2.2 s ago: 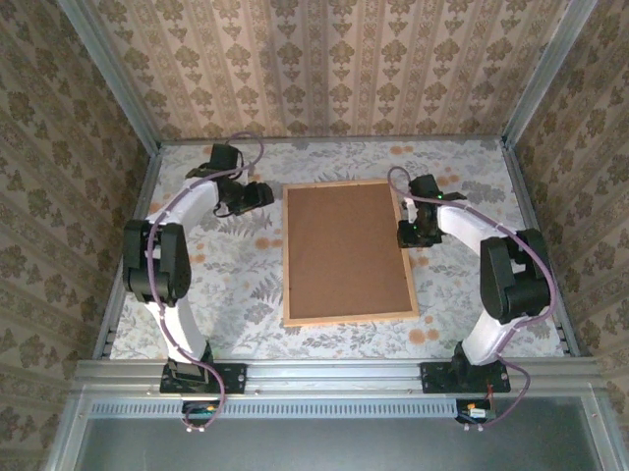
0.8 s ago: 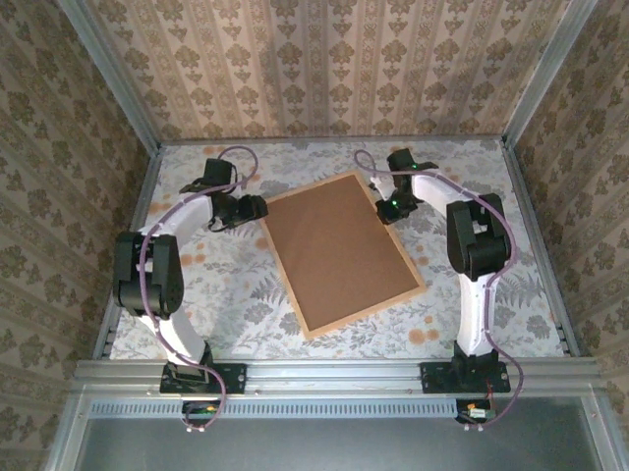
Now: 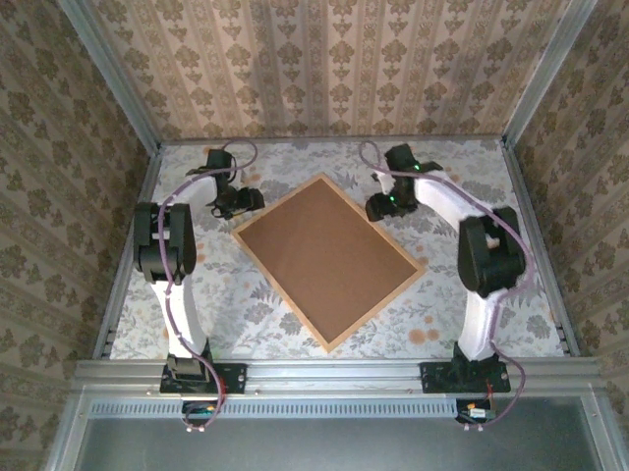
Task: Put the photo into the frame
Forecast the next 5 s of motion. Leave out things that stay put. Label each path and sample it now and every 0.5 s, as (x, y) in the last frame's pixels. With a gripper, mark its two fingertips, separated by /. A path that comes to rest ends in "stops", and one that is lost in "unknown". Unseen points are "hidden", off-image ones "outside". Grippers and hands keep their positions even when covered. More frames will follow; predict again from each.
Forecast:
wooden picture frame with brown backing: (327, 257) (327, 257) (328, 262) (347, 273) (347, 275) (347, 275) (347, 275) (347, 275) (347, 275) (347, 275) (333, 267)
robot's left gripper: (242, 213)/(260, 207) (247, 219)/(263, 214) (247, 234)/(261, 228) (255, 286)/(272, 282) (245, 289)/(269, 287) (255, 277)/(265, 275) (256, 273)/(265, 271) (261, 255)/(275, 255) (266, 256)/(278, 255) (266, 255)/(270, 254) (251, 253)/(254, 252)
robot's right gripper: (372, 216)/(392, 211) (396, 271)/(426, 277) (388, 273)/(413, 285) (405, 246)/(429, 255) (407, 237)/(432, 244) (410, 250)/(431, 256) (418, 278)/(433, 283) (431, 264)/(444, 271) (429, 261)/(440, 266) (418, 281)/(428, 285) (413, 284)/(424, 287)

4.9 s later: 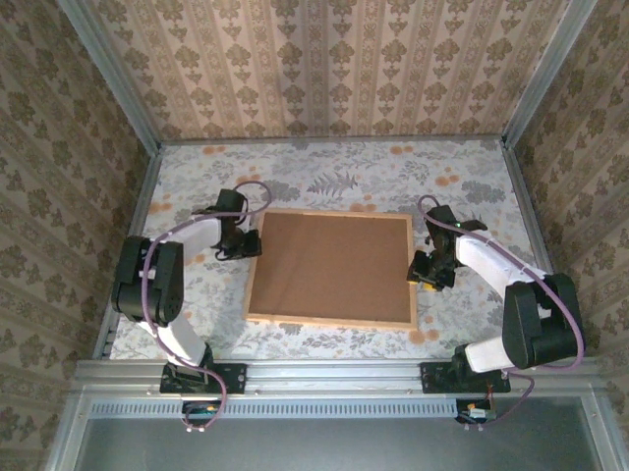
robot's right gripper: (412, 282)/(423, 286) (413, 286)/(423, 289) (410, 292)/(419, 294) (408, 293)/(417, 296) (406, 295)/(415, 297) (405, 295)/(414, 297) (404, 295)/(412, 296) (404, 295)/(412, 295) (404, 295)/(413, 295) (404, 280)/(416, 282) (401, 279)/(414, 281)

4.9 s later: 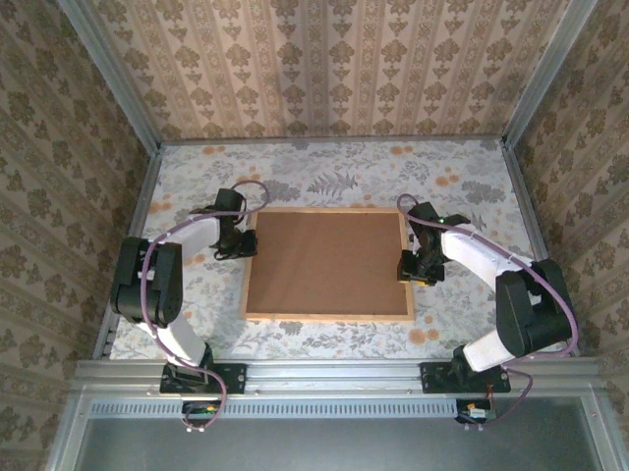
robot's left gripper: (248, 253)/(251, 253) (241, 250)/(254, 248) (234, 241)/(247, 237) (238, 241)/(246, 239) (242, 241)/(251, 239) (241, 241)/(252, 237) (241, 239)/(248, 236) (243, 242)/(249, 240) (244, 242)/(250, 240) (246, 240)/(253, 238) (247, 239)/(256, 239)
robot's right gripper: (403, 280)/(416, 282) (398, 273)/(408, 276) (400, 270)/(404, 271) stops

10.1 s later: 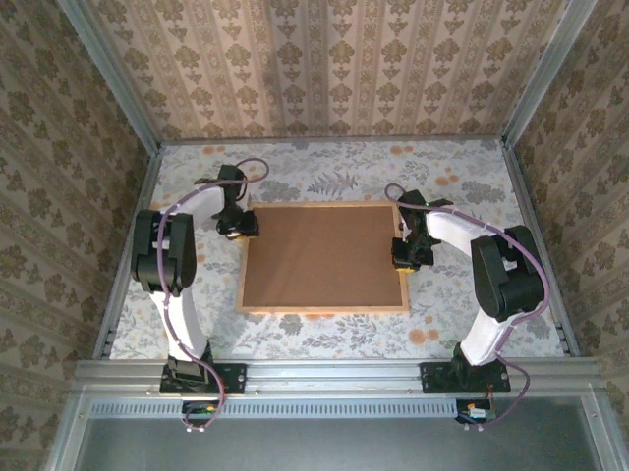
robot's left gripper: (246, 239)/(255, 237) (246, 239)/(256, 238) (247, 238)/(257, 237) (247, 237)/(259, 237) (247, 237)/(259, 238) (247, 238)/(261, 237) (247, 238)/(261, 238) (247, 238)/(261, 240) (247, 236)/(263, 235) (242, 236)/(258, 231) (233, 280)/(246, 276)

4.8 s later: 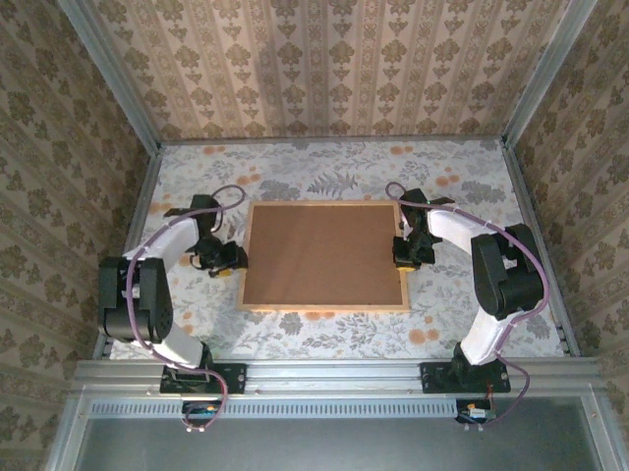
robot's left gripper: (230, 273)/(244, 269) (237, 279)/(247, 276) (240, 278)/(250, 275) (242, 277)/(254, 276) (243, 276)/(257, 274) (237, 271)/(253, 269) stops

